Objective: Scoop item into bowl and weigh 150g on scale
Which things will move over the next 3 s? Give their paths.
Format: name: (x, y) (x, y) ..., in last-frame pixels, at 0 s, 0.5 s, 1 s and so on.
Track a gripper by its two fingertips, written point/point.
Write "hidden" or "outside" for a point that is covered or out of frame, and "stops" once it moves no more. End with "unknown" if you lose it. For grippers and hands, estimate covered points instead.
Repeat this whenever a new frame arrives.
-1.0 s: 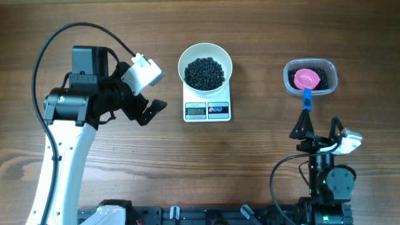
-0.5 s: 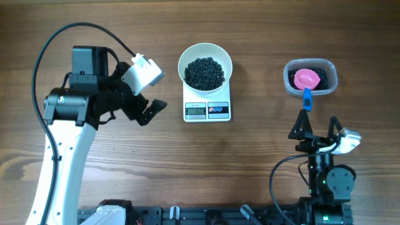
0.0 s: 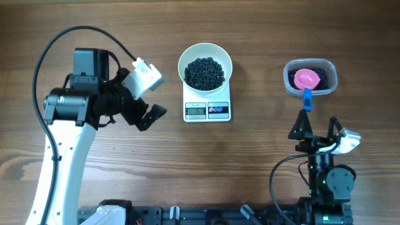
left gripper: (149, 77)/(167, 110) (118, 74)/(149, 91) (107, 113)/(144, 115) (107, 119)/(144, 120) stops

